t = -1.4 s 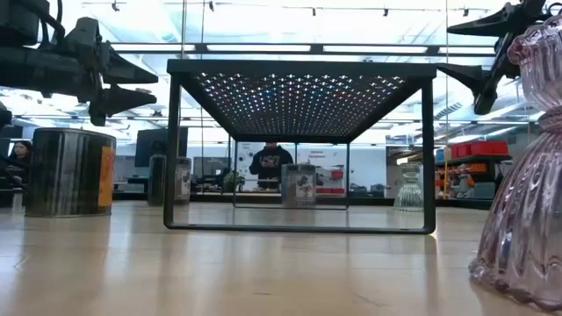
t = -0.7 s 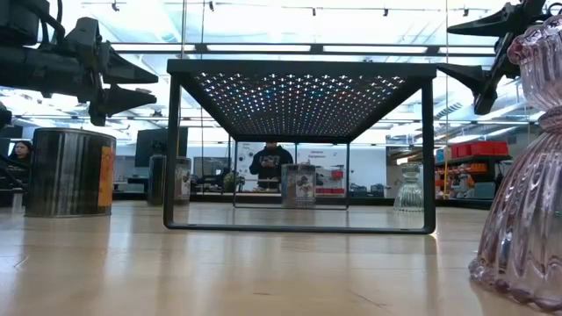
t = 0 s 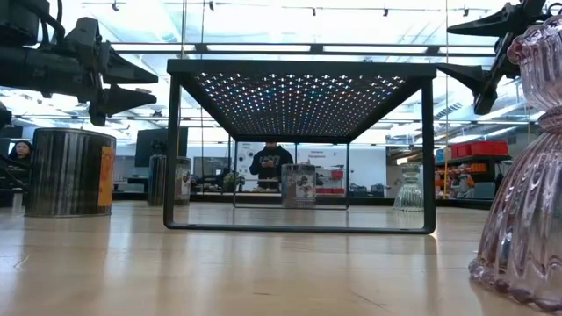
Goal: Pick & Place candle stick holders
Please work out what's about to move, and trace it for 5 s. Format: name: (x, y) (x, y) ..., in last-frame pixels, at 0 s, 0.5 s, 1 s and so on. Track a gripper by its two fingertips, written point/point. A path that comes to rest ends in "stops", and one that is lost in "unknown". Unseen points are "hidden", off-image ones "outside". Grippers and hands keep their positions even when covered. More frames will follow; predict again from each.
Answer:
robot's right gripper: (443, 33)/(433, 65) (443, 33)/(433, 65) (440, 43)/(436, 73) (443, 58)/(446, 84) (437, 105)/(450, 126) (427, 171)/(445, 184) (417, 171)/(435, 183) (407, 172)/(424, 183) (394, 187)/(410, 193) (384, 179)/(391, 182) (370, 129)/(376, 131)

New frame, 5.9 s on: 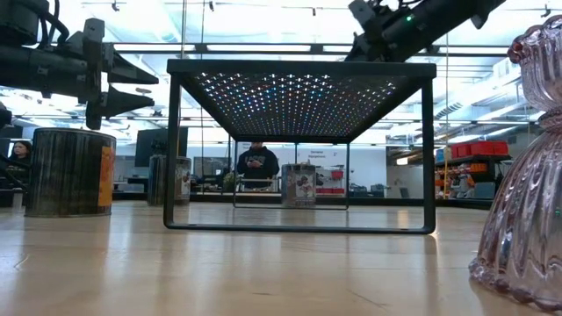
robot's left gripper: (154, 102)/(158, 83) (154, 102)/(158, 82) (154, 102)/(158, 82) (154, 102)/(158, 82) (154, 102)/(158, 82) (154, 102)/(158, 82) (154, 103)/(158, 82) (158, 84)/(155, 53) (144, 31)/outside outside outside
robot's right gripper: (332, 82)/(337, 88) (316, 80)/(322, 85) (314, 95)/(320, 99) (313, 95)/(321, 101) (311, 95)/(325, 104) (323, 68)/(338, 80) (388, 65)/(396, 86) (409, 66)/(418, 91) (416, 73)/(425, 96) (448, 98)/(450, 106) (439, 94)/(439, 102)

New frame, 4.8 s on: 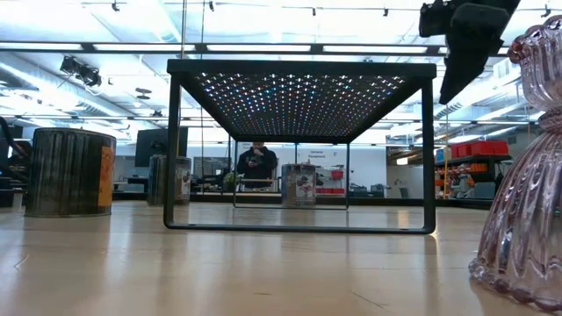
robot's left gripper: outside outside outside outside outside outside outside outside (257, 9)/outside (292, 45)/(310, 25) (297, 52)/(315, 34)
robot's right gripper: (442, 96)/(442, 103) (439, 94)/(439, 102) (436, 92)/(436, 101) (434, 91)/(434, 100) (434, 91)/(434, 100) (434, 92)/(433, 100) (432, 91)/(432, 99) (422, 84)/(423, 95) (423, 83)/(423, 95) (418, 80)/(420, 93) (418, 80)/(418, 92)

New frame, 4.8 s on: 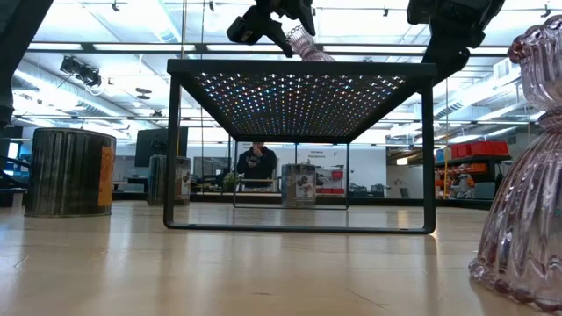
pink glass candlestick holder: (313, 55) (319, 58) (322, 67) (321, 69) (317, 54) (316, 61) (319, 68) (321, 67) (319, 72) (325, 72) (331, 70)
robot's left gripper: (293, 51)/(311, 33) (297, 57)/(316, 38) (307, 67)/(326, 47) (305, 70)/(323, 51) (298, 51)/(315, 33) (304, 58)/(322, 41) (306, 66)/(325, 49) (308, 64)/(327, 46) (307, 67)/(329, 45) (325, 57)/(347, 30) (324, 60)/(346, 34)

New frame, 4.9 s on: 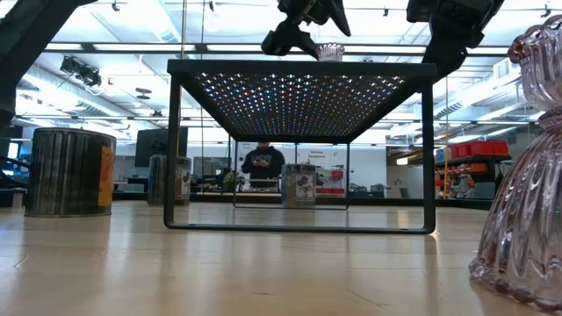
pink glass candlestick holder: (536, 171) (536, 171) (536, 171) (536, 171) (536, 171) (536, 171) (536, 171) (536, 170) (529, 157) (538, 155) (490, 76)
robot's left gripper: (325, 60)/(346, 34) (324, 40)/(345, 13) (282, 13)/outside outside outside outside outside stops
robot's right gripper: (417, 80)/(417, 91) (416, 77)/(416, 90) (440, 36)/(430, 74) (487, 6)/(448, 72) outside/(489, 50) outside/(520, 75) outside/(528, 104) outside/(532, 133) outside/(542, 110) (559, 39)/(537, 107) outside/(490, 34)

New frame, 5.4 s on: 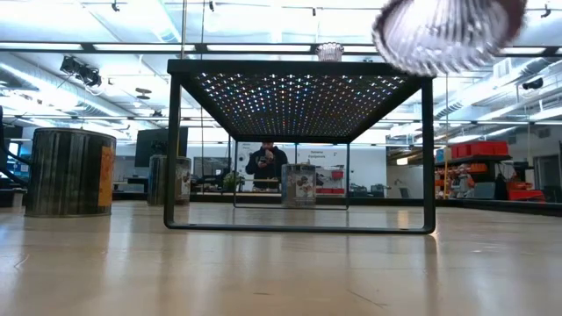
pink glass candlestick holder: (452, 13) (393, 9) (350, 21) (356, 25) (358, 28) (356, 28) (355, 29) (352, 32) (353, 38) stops
robot's right gripper: outside outside outside outside/(358, 3) outside/(359, 26) (352, 7)/(358, 34) outside/(350, 26) (341, 0)/(348, 33) (338, 4)/(348, 45) (333, 2)/(343, 44) (332, 8)/(341, 49)

